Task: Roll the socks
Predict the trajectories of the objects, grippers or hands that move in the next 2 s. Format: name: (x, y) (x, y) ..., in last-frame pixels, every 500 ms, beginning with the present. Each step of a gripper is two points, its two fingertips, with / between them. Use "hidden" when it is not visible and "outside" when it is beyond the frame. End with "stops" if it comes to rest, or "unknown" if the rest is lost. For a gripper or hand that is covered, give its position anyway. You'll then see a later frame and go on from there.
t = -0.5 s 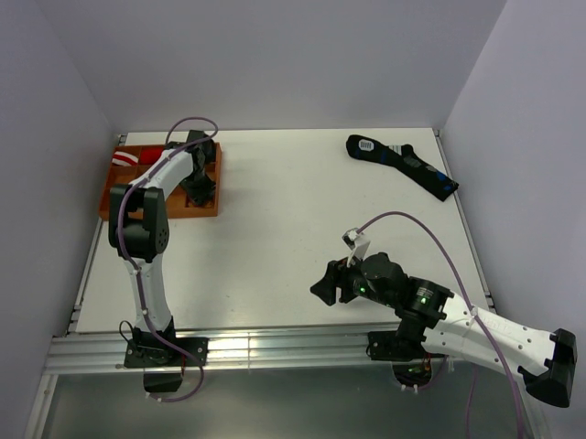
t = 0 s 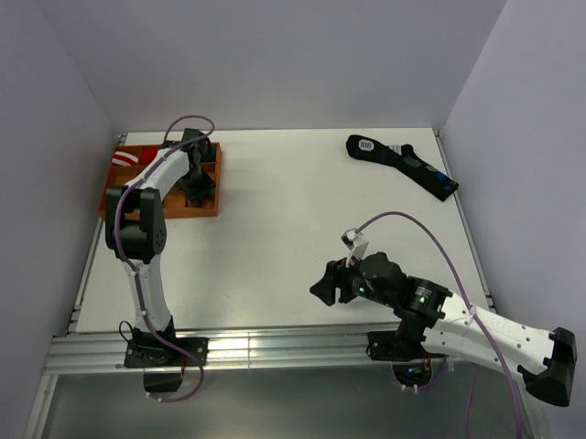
robot's left gripper: (198, 206)/(209, 199) (193, 201)/(206, 193) (181, 176)/(205, 159) (190, 188)/(220, 181) (212, 212)/(237, 214)
robot's right gripper: (311, 288)/(327, 281) (311, 289)/(327, 281) (311, 285)/(328, 277) (317, 260)/(343, 253) (339, 249)/(364, 247)

